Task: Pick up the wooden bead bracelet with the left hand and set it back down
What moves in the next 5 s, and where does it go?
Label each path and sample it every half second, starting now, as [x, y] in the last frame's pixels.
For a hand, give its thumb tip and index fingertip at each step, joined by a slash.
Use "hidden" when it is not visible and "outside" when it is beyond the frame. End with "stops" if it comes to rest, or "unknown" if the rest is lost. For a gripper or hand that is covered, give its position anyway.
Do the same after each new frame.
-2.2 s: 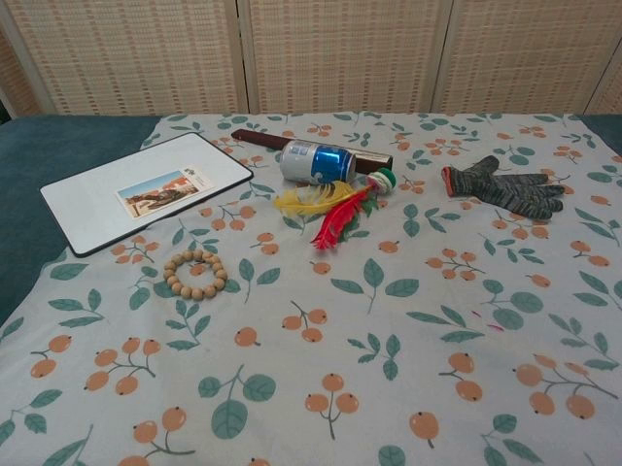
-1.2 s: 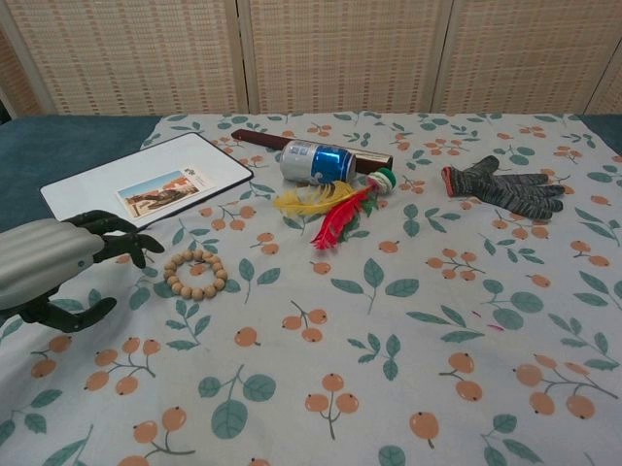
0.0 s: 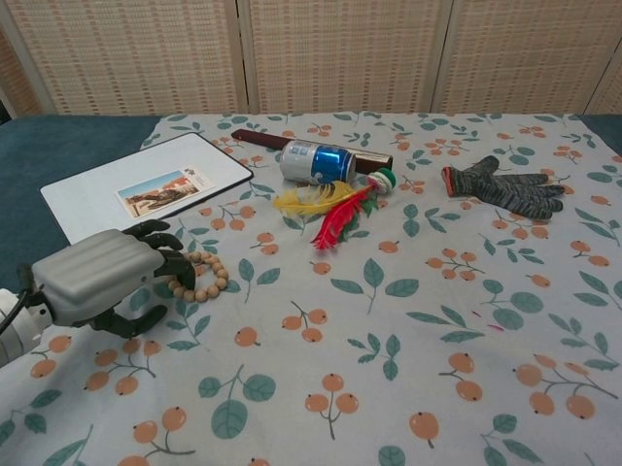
wooden bead bracelet: [196, 276] [192, 277] [184, 281] [174, 276] [146, 225] [95, 189] [77, 166] [97, 114] [92, 117] [98, 154] [98, 161]
left robot hand: [164, 309]/[191, 287] [167, 299]/[183, 286] [163, 300]/[173, 291] [161, 293]/[169, 282] [143, 231]/[151, 220] [86, 187]/[102, 181] [60, 151]/[84, 154] [73, 86]/[103, 95] [60, 77]/[99, 97] [79, 114]/[107, 133] [94, 132]/[106, 139]

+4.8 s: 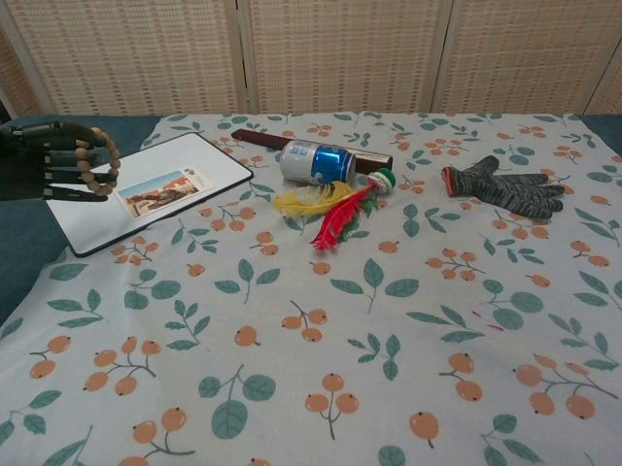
wooden bead bracelet: [97, 161] [100, 160] [103, 160] [106, 164] [106, 163] [112, 162] [117, 163] stops
left robot hand: [103, 143]/[107, 139] [88, 126]/[106, 140] [84, 123]/[109, 142] [92, 133]/[113, 146] [97, 143]/[116, 147] [103, 145]/[122, 144] [107, 148]/[130, 146] [111, 148]/[138, 146] [112, 141]/[131, 145] [104, 134]/[117, 149] [109, 148]/[119, 148]

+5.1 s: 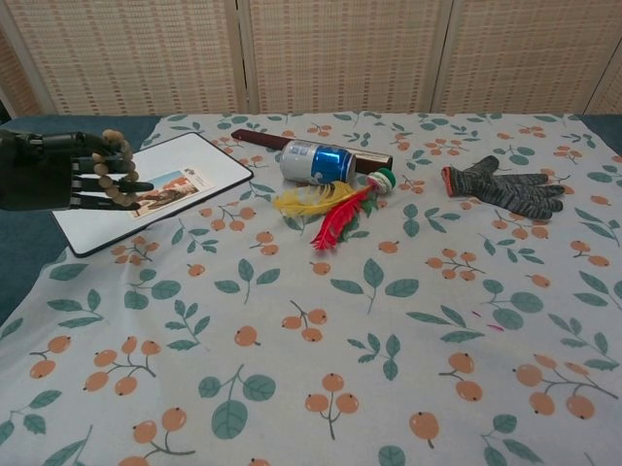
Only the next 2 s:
wooden bead bracelet: [116, 167] [115, 169] [127, 213] [161, 260] [189, 269]
left robot hand: [111, 151]/[121, 148] [111, 154]/[122, 152] [112, 234]/[131, 245] [139, 287]/[166, 290] [141, 274]/[179, 246]

